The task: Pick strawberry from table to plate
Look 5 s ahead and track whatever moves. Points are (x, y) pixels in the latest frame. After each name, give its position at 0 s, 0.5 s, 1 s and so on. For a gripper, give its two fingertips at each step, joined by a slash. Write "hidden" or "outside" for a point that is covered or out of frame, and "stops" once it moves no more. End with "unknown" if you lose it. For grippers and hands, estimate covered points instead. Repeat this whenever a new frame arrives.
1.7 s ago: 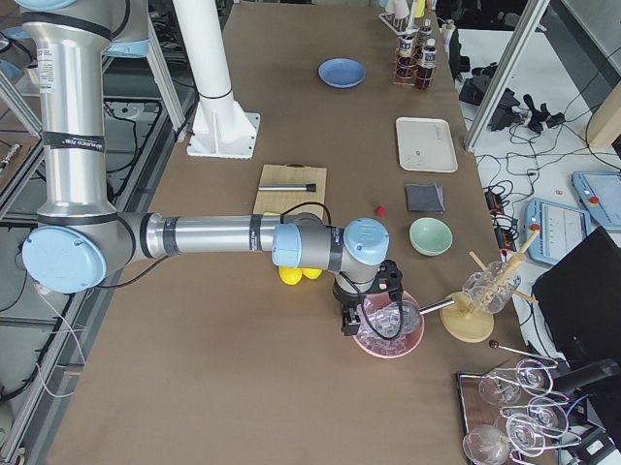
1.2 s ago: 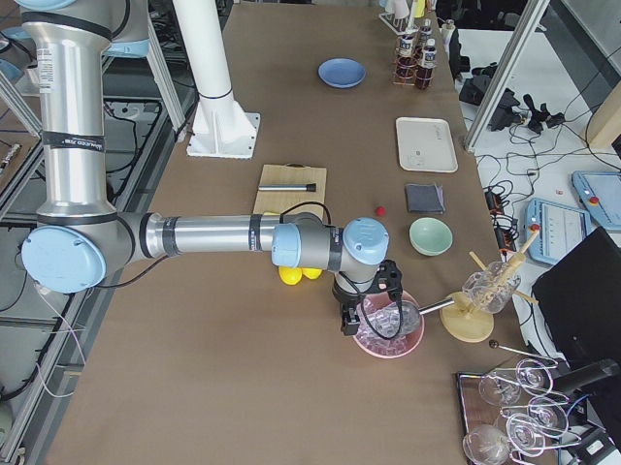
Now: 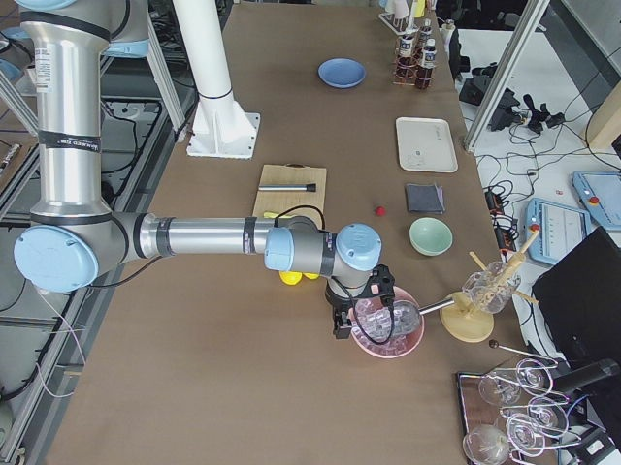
robot's left gripper: outside outside outside outside outside (342, 6)/(343, 11) (342, 33)/(342, 39) (345, 57)/(345, 61) (343, 65)/(342, 69) (342, 67)/(342, 67) (343, 63)/(343, 63)
robot's right gripper: (332, 297)/(337, 331) (332, 295)/(336, 329) (332, 294)/(337, 328) (332, 294)/(337, 328) (333, 290)/(338, 324) (338, 275)/(346, 307) (338, 254)/(346, 283) (338, 244)/(347, 273) stops

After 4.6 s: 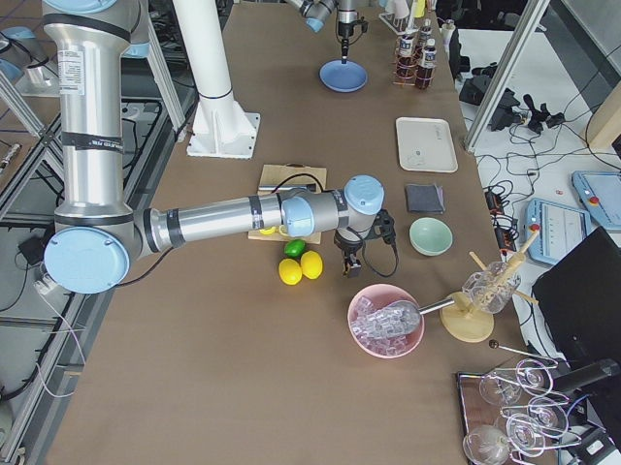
red strawberry: hidden hidden hidden (380, 210) (380, 210) (380, 210) (380, 200) (379, 184) (378, 168) (343, 149) (319, 136)
blue plate: (343, 76) (346, 73) (348, 86) (349, 100) (340, 114) (331, 128) (327, 134) stops
robot's left gripper: (342, 66)/(342, 66) (343, 63)/(343, 63) (345, 68)/(345, 68) (341, 91)/(341, 91) (329, 110)/(329, 111) (321, 118)/(321, 119) (319, 120)/(319, 121) (318, 118)/(320, 120) (323, 105)/(327, 110) (341, 83)/(343, 89) (349, 69)/(351, 74)
robot's right gripper: (338, 244)/(346, 272) (339, 240)/(348, 269) (352, 205)/(358, 230) (363, 187)/(369, 208) (371, 193)/(376, 212) (377, 198)/(382, 215) (377, 202)/(380, 214) (379, 202)/(381, 209) (375, 165)/(376, 172) (335, 133)/(335, 139) (317, 134)/(316, 140)

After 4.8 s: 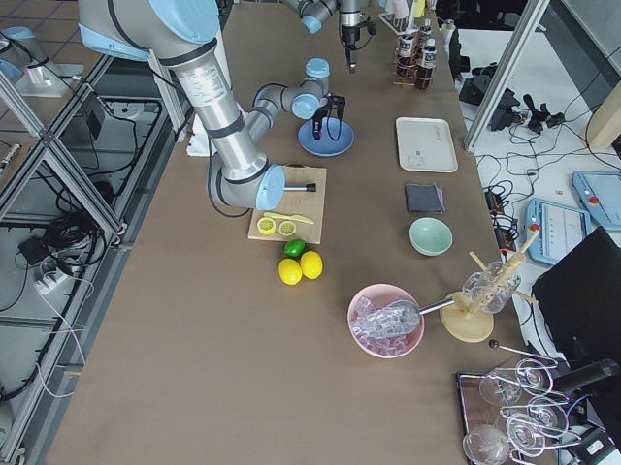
robot's left gripper: (348, 71)/(350, 76) (348, 68)/(351, 73) (352, 59)/(354, 63) (358, 16)/(358, 21) outside outside outside outside outside stops
robot's right gripper: (317, 133)/(317, 139) (321, 132)/(321, 138) (331, 113)/(330, 130) (359, 133)/(363, 154) (373, 212)/(382, 240) (349, 275)/(356, 309) (341, 292)/(346, 329) (338, 294)/(343, 331) stops

